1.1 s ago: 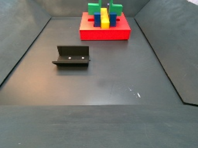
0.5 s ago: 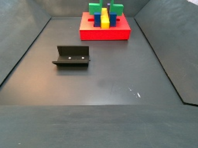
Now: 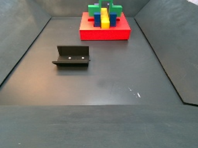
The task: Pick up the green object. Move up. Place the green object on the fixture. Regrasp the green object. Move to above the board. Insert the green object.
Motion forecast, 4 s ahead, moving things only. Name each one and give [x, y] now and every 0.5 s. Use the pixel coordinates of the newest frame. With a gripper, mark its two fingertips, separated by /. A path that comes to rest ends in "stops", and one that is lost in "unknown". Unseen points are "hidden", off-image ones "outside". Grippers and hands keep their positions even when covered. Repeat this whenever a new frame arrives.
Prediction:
green arch-shaped block: [105, 6] [105, 6] [106, 7] [105, 8] [105, 10] [104, 10] [104, 11] [104, 13] [104, 17]
gripper: outside outside outside [101, 0]/[109, 0] [100, 2]/[108, 2] [100, 3]/[107, 3] [99, 3]/[107, 3] [100, 5]/[107, 6] [100, 12]/[107, 12]

